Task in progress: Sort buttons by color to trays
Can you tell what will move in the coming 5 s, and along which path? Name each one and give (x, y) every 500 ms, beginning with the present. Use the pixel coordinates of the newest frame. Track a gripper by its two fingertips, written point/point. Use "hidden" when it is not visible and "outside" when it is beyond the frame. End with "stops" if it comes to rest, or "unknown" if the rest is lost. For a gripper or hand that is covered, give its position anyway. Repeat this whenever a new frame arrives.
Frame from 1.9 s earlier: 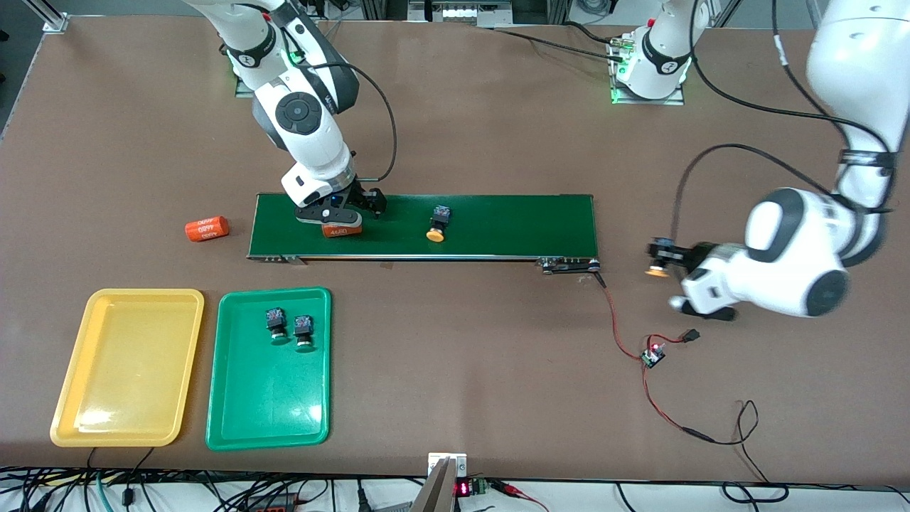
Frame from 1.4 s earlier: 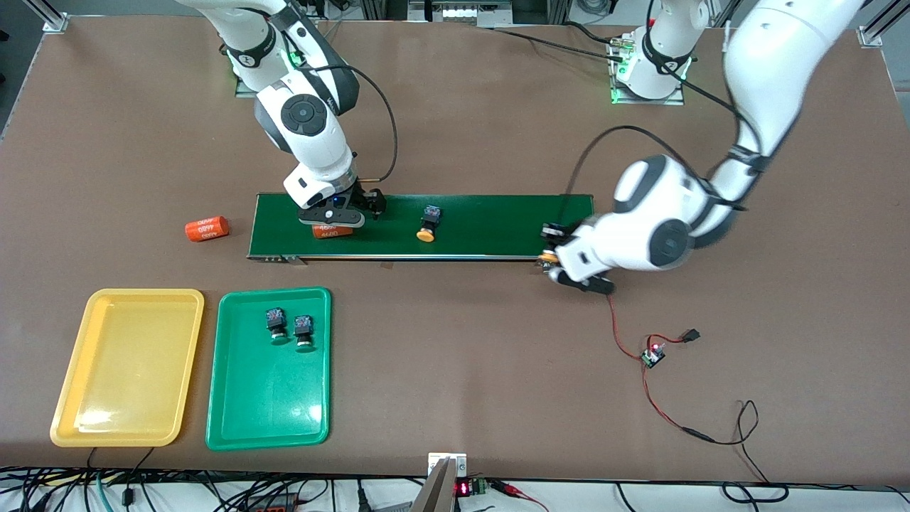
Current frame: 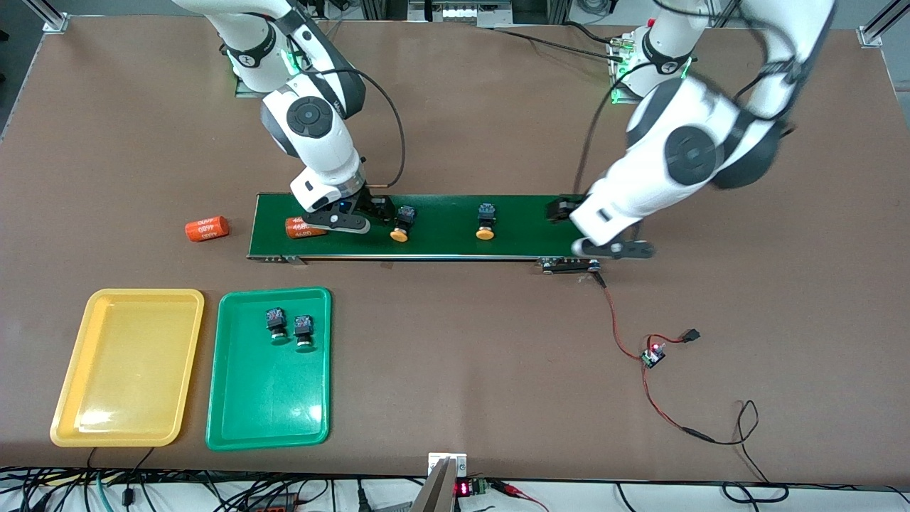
yellow push button with black body: (402, 223) (394, 224) (385, 224) (376, 225) hidden hidden hidden hidden (109, 294) (112, 308) (113, 316)
yellow push button with black body: (485, 222) (476, 222) (466, 222) (457, 222) (448, 222) (439, 222) (430, 222) (422, 222) (413, 222) (404, 222) (395, 222)
orange cylinder: (306, 226) (296, 226) (286, 226) (276, 226) hidden hidden hidden hidden (220, 263) stops
robot's left gripper: (554, 219)/(597, 222) (682, 205)/(731, 211) (751, 160)/(812, 165) (753, 189)/(813, 194) (758, 174)/(817, 178) stops
robot's right gripper: (345, 219)/(383, 224) (351, 223)/(388, 230) (352, 223)/(388, 231) (356, 225)/(387, 231) (362, 231)/(375, 233) (314, 253)/(329, 254) (208, 284)/(225, 283) (122, 283)/(139, 281) (98, 304)/(115, 301) (99, 324)/(115, 321) (96, 329)/(120, 325)

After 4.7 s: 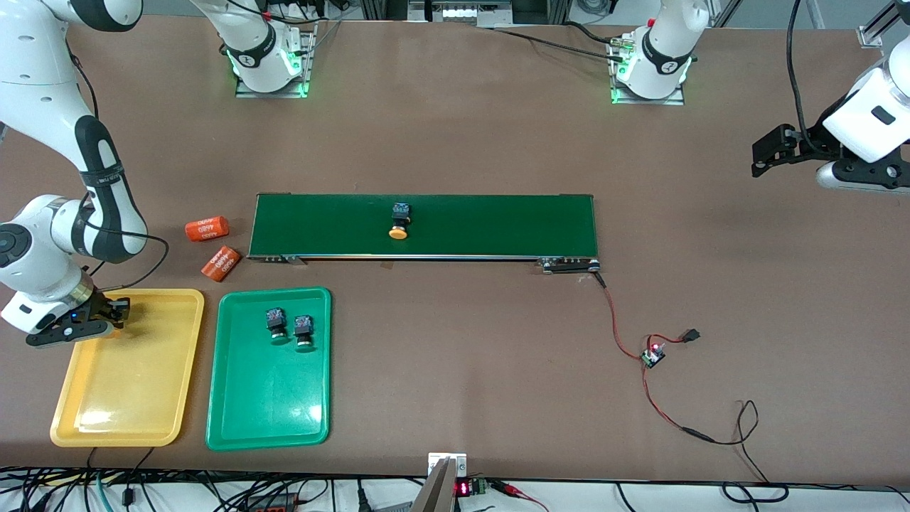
yellow push button with black body: (400, 222) (391, 222) (382, 222) (373, 222) (364, 222) (356, 222) (347, 222) (338, 222) (330, 222) (323, 223) hidden
robot's right gripper: (102, 328)/(118, 325) (88, 330)/(125, 323) (119, 290)/(162, 289) (175, 233)/(219, 237) (246, 216)/(288, 219) (296, 218)/(335, 219) (312, 220)/(349, 222) (310, 223)/(348, 223) (316, 226)/(343, 226) (315, 231)/(330, 231) (281, 256)/(299, 256)

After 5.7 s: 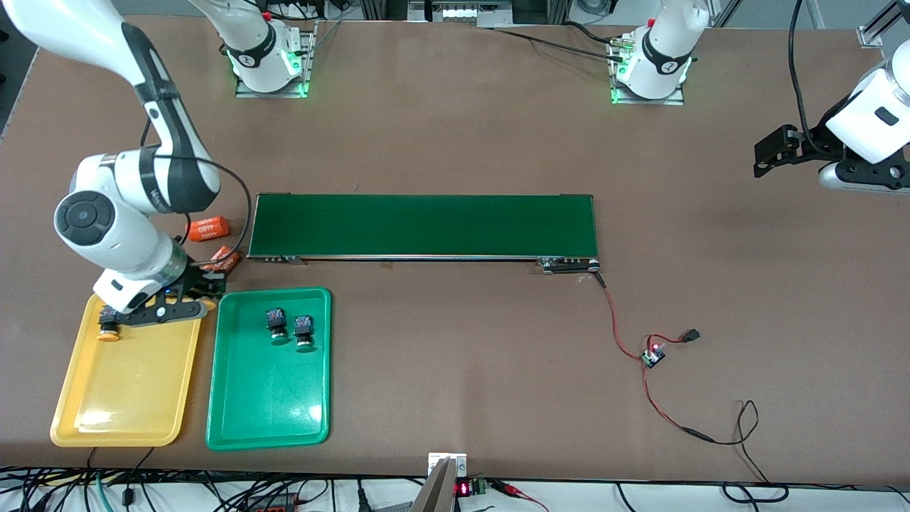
robot's right gripper: (198, 298)/(217, 296) (167, 325)/(186, 321) (148, 334)/(167, 331) (132, 335)/(172, 326) (105, 311)/(156, 305) (79, 214)/(134, 214) (77, 192)/(132, 191) (84, 193)/(138, 191) (85, 188)/(138, 191) (79, 187)/(132, 191) (68, 182)/(120, 187)

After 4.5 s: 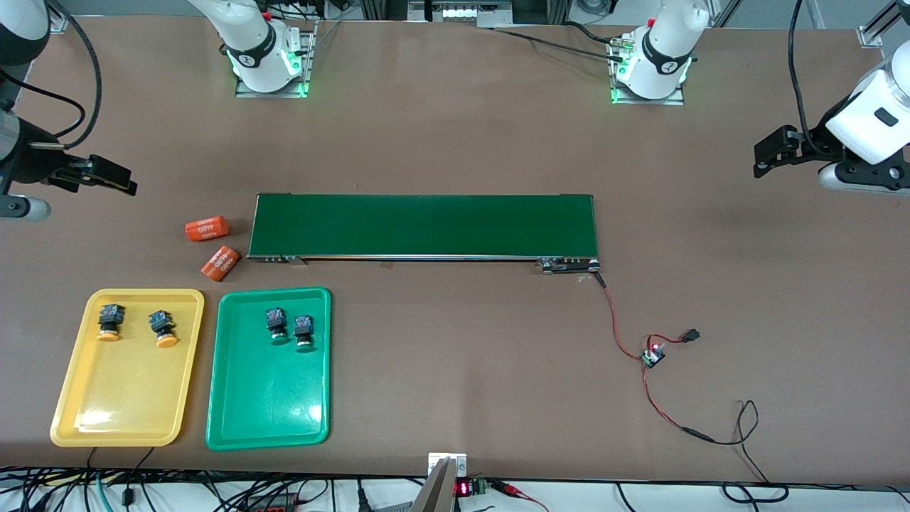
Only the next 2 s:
robot's right gripper: (79, 187)/(132, 191) (68, 182)/(120, 187) (70, 182)/(122, 187) (66, 165)/(119, 170) (64, 163)/(118, 168)

